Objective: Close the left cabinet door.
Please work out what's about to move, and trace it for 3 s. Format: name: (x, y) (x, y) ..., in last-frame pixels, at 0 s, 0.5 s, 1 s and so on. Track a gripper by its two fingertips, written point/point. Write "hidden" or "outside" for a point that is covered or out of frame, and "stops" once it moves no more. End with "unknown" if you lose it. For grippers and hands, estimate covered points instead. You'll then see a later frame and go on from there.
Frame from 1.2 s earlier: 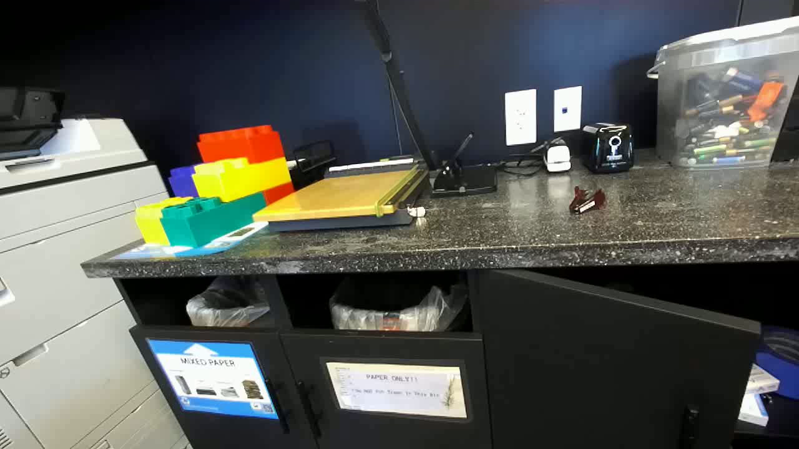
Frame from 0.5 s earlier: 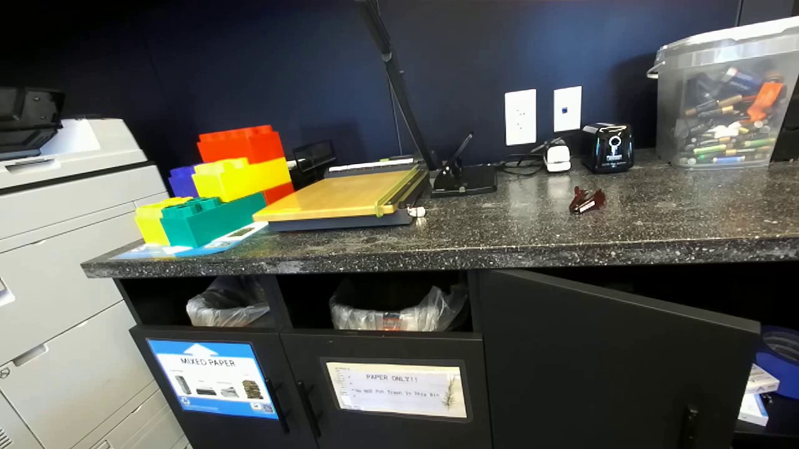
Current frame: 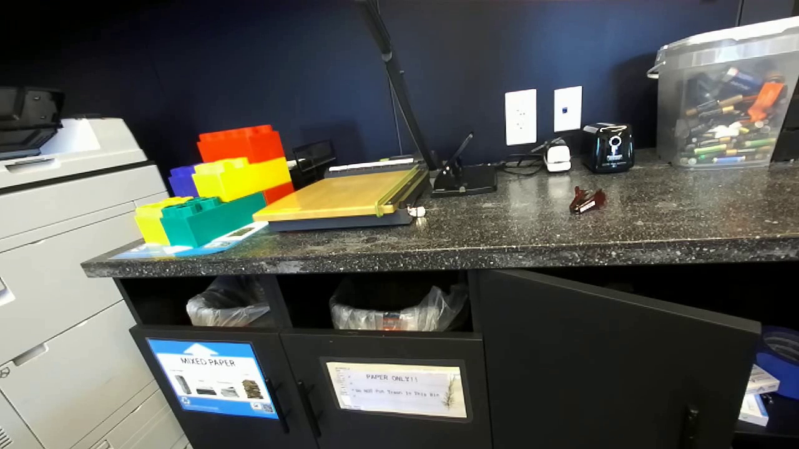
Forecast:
black cabinet door: (612, 373) (612, 373) (612, 372) (610, 371) (594, 359) (587, 357) (587, 357)
gripper: outside (751, 251)/(616, 229) (689, 342)/(584, 313) (686, 346)/(591, 321) (681, 336)/(594, 318) (676, 349)/(589, 333) outside/(683, 336)

